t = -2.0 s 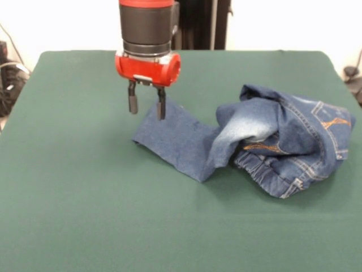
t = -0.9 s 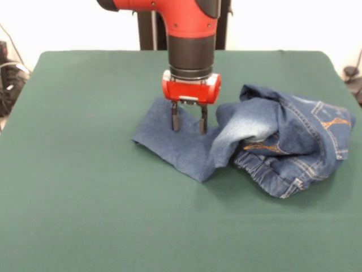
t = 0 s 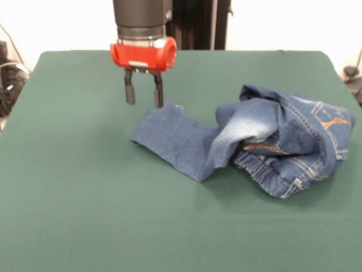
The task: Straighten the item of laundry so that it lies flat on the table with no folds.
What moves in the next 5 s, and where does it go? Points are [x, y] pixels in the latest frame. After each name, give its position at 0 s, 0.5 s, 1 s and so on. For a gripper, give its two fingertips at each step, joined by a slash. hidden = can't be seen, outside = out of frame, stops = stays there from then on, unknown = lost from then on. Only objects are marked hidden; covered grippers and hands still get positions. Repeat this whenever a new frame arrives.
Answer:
gripper: [156, 105]/[136, 101] [166, 102]/[144, 99] [179, 113]/[158, 111] [172, 111]/[152, 109] [171, 111]/[151, 109] [166, 111]/[146, 109] [149, 108]/[130, 106] [157, 111]/[138, 109] [184, 121]/[166, 120] stops

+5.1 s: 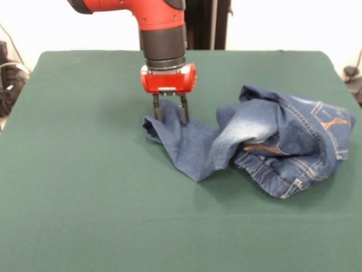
blue denim jeans: [257, 141] [257, 141] [258, 141] [258, 141] [255, 140] [246, 140] [235, 141] [227, 141] [221, 139] [210, 135] [199, 130]
gripper: [184, 122]/[165, 122] [183, 121]/[165, 121] [182, 121]/[166, 121] [173, 121]/[173, 121] [171, 119]/[171, 119] [152, 104]/[152, 104] [131, 99]/[131, 99] [124, 100]/[124, 100] [116, 94]/[116, 94] [92, 89]/[92, 89] [78, 81]/[78, 81]

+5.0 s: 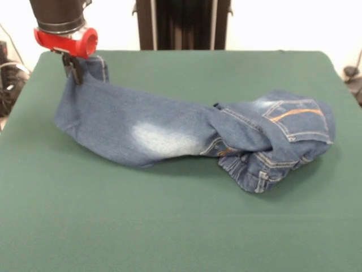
blue denim jeans: [199, 130] [198, 129] [197, 128] [190, 123] [183, 119] [183, 121] [189, 133] [189, 133] stops
gripper: [78, 81]/[78, 81] [80, 81]/[80, 81] [79, 77]/[79, 77] [70, 69]/[70, 69] [54, 64]/[54, 64] [58, 67]/[58, 67] [73, 83]/[73, 83] [74, 85]/[74, 85] [71, 85]/[71, 85] [81, 89]/[76, 89] [88, 90]/[67, 88]

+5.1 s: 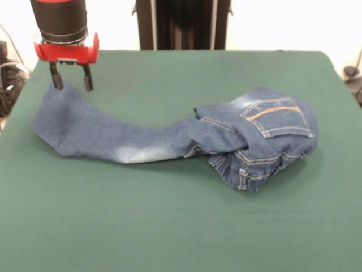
gripper: [88, 89]/[66, 88] [87, 88]/[66, 87] [115, 100]/[93, 99] [137, 107]/[116, 108] [139, 109]/[117, 109] [151, 118]/[128, 116] [171, 121]/[146, 120] [178, 119]/[152, 117] [195, 115]/[169, 111] [220, 109]/[194, 104] [210, 106]/[184, 101]

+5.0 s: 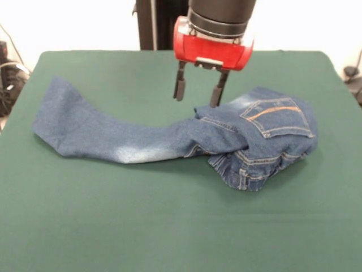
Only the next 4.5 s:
gripper: [210, 106]/[184, 101] [200, 113]/[175, 107] [221, 124]/[198, 118] [247, 125]/[224, 119] [244, 125]/[221, 119] [228, 125]/[205, 119] [194, 127]/[172, 119] [195, 126]/[173, 118] [215, 125]/[192, 117] [167, 114]/[143, 105]

